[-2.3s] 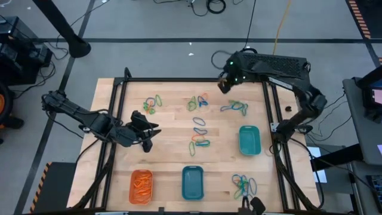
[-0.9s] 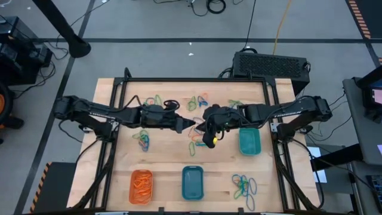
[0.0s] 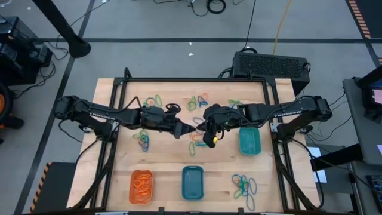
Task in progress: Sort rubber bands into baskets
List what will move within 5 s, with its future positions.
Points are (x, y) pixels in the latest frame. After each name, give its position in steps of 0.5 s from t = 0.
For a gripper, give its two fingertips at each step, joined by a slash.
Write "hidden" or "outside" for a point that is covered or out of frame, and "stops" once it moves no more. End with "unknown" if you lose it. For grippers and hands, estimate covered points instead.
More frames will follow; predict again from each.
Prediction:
orange rubber band: (195, 133) (194, 133) (190, 139) (157, 171) hidden hidden hidden (142, 185) stops
robot's left gripper: (194, 128)/(196, 129) (195, 129)/(195, 129) (191, 139)/(191, 139) (151, 176)/(151, 177) (141, 189)/(141, 189) (139, 183)/(141, 186) (137, 180)/(139, 187) (145, 167)/(147, 174) (165, 149)/(165, 156) (174, 143)/(173, 151) (177, 148)/(175, 156)
robot's right gripper: (197, 128)/(197, 128) (197, 128)/(197, 128) (197, 136)/(198, 132) (200, 141)/(201, 135) (199, 141)/(199, 134) (200, 144)/(200, 137) (200, 145)/(200, 138) (194, 144)/(195, 137) (200, 154)/(201, 149) (229, 174)/(234, 170) (231, 191)/(235, 184)

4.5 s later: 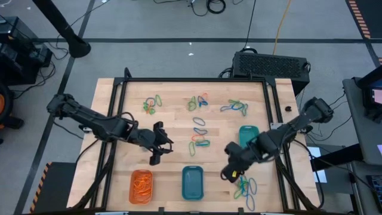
blue rubber band: (238, 180) hidden hidden hidden hidden hidden hidden (233, 173) (235, 172) stops
green rubber band: (239, 193) hidden hidden (239, 193) (239, 193) (239, 193) hidden hidden hidden (232, 185) (232, 185)
robot's left gripper: (174, 143)/(173, 151) (177, 148)/(175, 156) (177, 149)/(175, 156) (175, 152)/(174, 159) (175, 151)/(174, 158) (175, 150)/(174, 157) (175, 151)/(173, 158) (176, 149)/(175, 156) stops
robot's right gripper: (229, 174)/(234, 170) (231, 191)/(235, 184) (232, 188)/(237, 183) (234, 185)/(239, 180) (235, 186)/(240, 182) (231, 186)/(237, 182) (237, 187)/(237, 187) (232, 178)/(232, 178) (236, 181)/(236, 181) (240, 179)/(242, 178) (237, 180)/(242, 178)

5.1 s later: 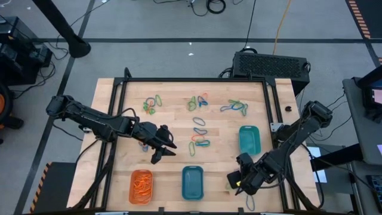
robot's right gripper: (236, 179)/(241, 177) (231, 181)/(236, 179) (229, 178)/(234, 177) (231, 180)/(236, 178) (233, 179)/(233, 179) (224, 173)/(224, 173) (235, 176)/(235, 176) (239, 173)/(239, 172) (235, 169)/(238, 168) (232, 168)/(236, 166) (234, 165)/(238, 163)

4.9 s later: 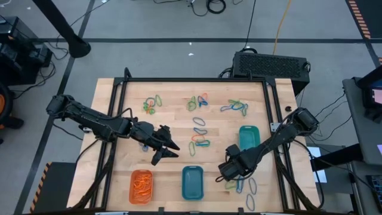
robot's left gripper: (180, 150)/(179, 156) (180, 150)/(179, 156) (180, 150)/(179, 156) (180, 150)/(179, 156) (180, 150)/(179, 156) (180, 150)/(179, 156) (180, 150)/(179, 156) (180, 150)/(179, 156) (180, 150)/(178, 156) (180, 150)/(179, 156) (198, 150)/(197, 153)
robot's right gripper: (234, 165)/(238, 163) (234, 166)/(238, 165) (237, 165)/(237, 165) (236, 167)/(236, 167) (236, 168)/(236, 168) (236, 169)/(236, 168) (235, 169)/(237, 168) (232, 164)/(235, 162) (231, 162)/(232, 162) (226, 162)/(226, 162) (215, 146)/(215, 146)

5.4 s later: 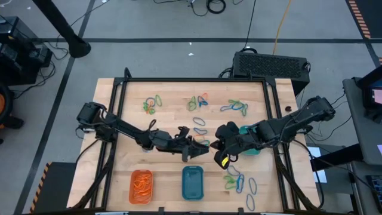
orange rubber band: (211, 149) (210, 151) (209, 152) (209, 152) (208, 152) (207, 153) (208, 155) (178, 173) (163, 182) (147, 191) (144, 192)
robot's left gripper: (209, 148)/(209, 151) (211, 153)/(211, 157) (211, 153)/(211, 158) (211, 150)/(212, 154) (210, 153)/(211, 157) (210, 153)/(210, 155) (209, 157)/(209, 158) (180, 172)/(180, 172) (143, 191)/(143, 191) (141, 192)/(142, 192) (138, 191)/(140, 195)
robot's right gripper: (211, 145)/(211, 145) (211, 148)/(211, 148) (212, 150)/(212, 150) (211, 148)/(211, 148) (209, 148)/(209, 148) (208, 148)/(208, 148) (209, 149)/(210, 148) (212, 151)/(215, 145) (206, 144)/(209, 138) stops

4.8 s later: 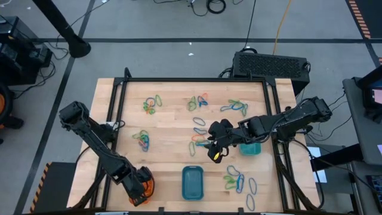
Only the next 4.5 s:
robot's left gripper: (139, 192)/(140, 194) (137, 188)/(139, 193) (164, 144)/(167, 147) (151, 118)/(155, 121) (147, 100)/(151, 102) (150, 102)/(154, 104) (150, 103)/(154, 105) stops

